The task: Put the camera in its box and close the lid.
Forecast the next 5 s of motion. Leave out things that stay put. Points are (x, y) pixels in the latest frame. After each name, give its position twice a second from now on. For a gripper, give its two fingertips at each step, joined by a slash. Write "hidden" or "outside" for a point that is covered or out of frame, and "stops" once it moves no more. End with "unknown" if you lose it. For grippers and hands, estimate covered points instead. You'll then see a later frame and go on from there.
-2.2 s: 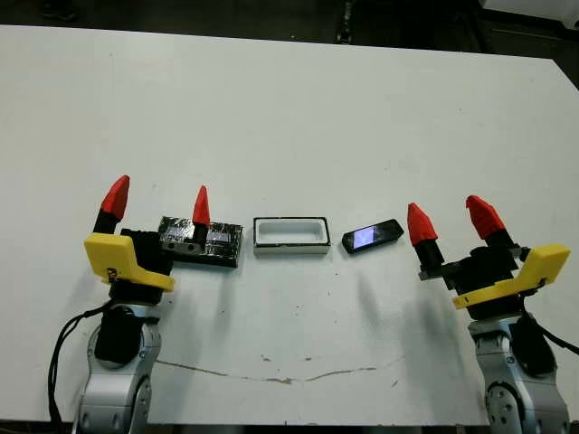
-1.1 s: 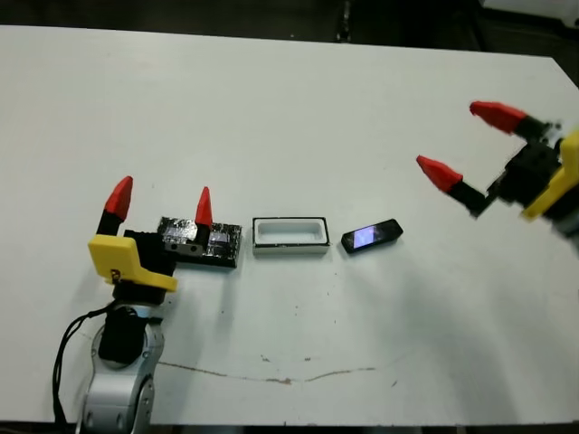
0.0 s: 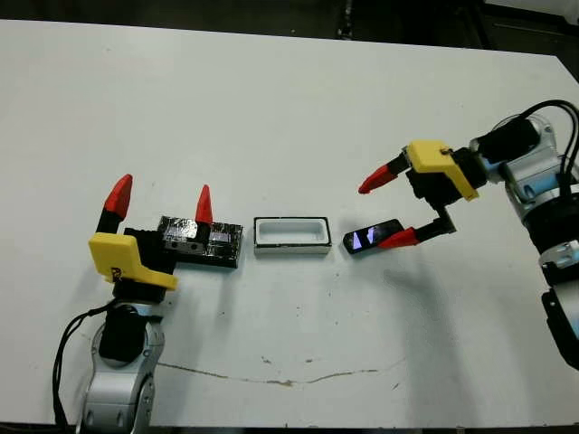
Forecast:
small black camera: (374, 236) (374, 236) (374, 236) (373, 235) (375, 230) (376, 216) (357, 192) (316, 203) (297, 212) (291, 220) (291, 226)
right gripper: (378, 246)/(359, 192) (378, 256)/(358, 204) (375, 262)/(358, 211) (367, 254)/(357, 220) (363, 241)/(359, 219) (361, 224)/(362, 205) (341, 199)/(347, 179) (301, 212)/(303, 190) (282, 222)/(282, 200) (276, 231)/(277, 209) (277, 237)/(278, 214)

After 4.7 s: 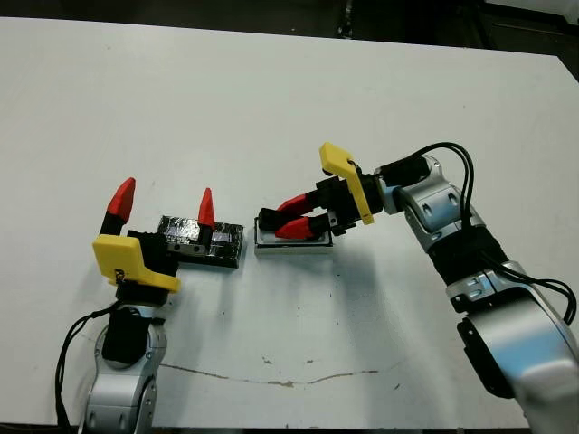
left gripper: (133, 178)/(209, 188) (133, 179)/(208, 188) (133, 179)/(208, 188) (133, 180)/(208, 189) (130, 178)/(206, 187) (127, 175)/(204, 186) (139, 143)/(208, 178) (174, 129)/(212, 192) (202, 152)/(213, 219) (218, 181)/(216, 245) (232, 208)/(218, 268)
right gripper: (275, 234)/(276, 212) (278, 238)/(279, 215) (283, 243)/(282, 218) (291, 250)/(286, 219) (324, 227)/(336, 194) (358, 203)/(387, 168) (398, 212)/(427, 197) (417, 226)/(430, 225) (417, 227)/(423, 226) stops

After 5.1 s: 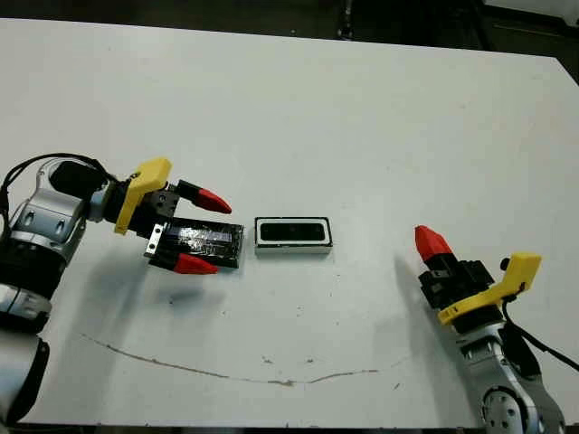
black box lid: (197, 241) (198, 243) (198, 243) (198, 243) (207, 236) (207, 218) (214, 199) (236, 207) (254, 222) (264, 224) (280, 226)
left gripper: (232, 212)/(218, 270) (220, 214)/(206, 271) (211, 216)/(195, 274) (201, 213)/(191, 268) (197, 215)/(198, 256) (191, 201)/(197, 237) (193, 186)/(206, 219) (214, 194)/(228, 228) (234, 208)/(246, 242) (244, 209)/(255, 245) (261, 210)/(270, 246)
right gripper: (416, 227)/(422, 226) (416, 227)/(422, 226) (413, 228)/(419, 227) (412, 228)/(417, 227) (409, 229)/(414, 227) (405, 229)/(411, 228) (403, 230)/(409, 229) stops

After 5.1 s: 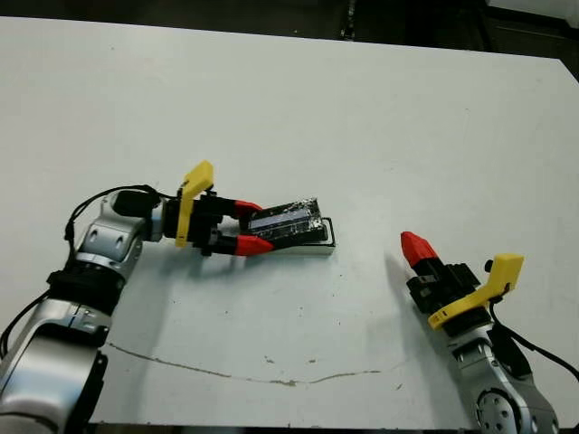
black box lid: (283, 226) (290, 229) (298, 231) (296, 232) stops
left gripper: (264, 211)/(273, 247) (274, 212)/(282, 249) (284, 212)/(291, 250) (288, 209)/(294, 253) (292, 206)/(296, 256) (281, 205)/(285, 258) (247, 208)/(252, 258) (203, 178)/(217, 225) (244, 149)/(272, 176) (294, 192)/(305, 202) (303, 206)/(305, 209)

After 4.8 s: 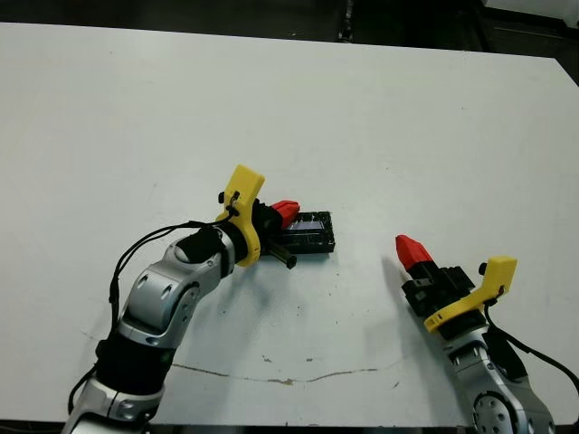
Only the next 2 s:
left gripper: (297, 203)/(299, 206) (311, 211)/(314, 214) (324, 217)/(327, 221) (268, 177)/(272, 181) (223, 146)/(228, 149)
right gripper: (396, 237)/(402, 235) (395, 238)/(401, 236) (395, 238)/(401, 237) (402, 227)/(408, 226) (408, 219)/(413, 217)

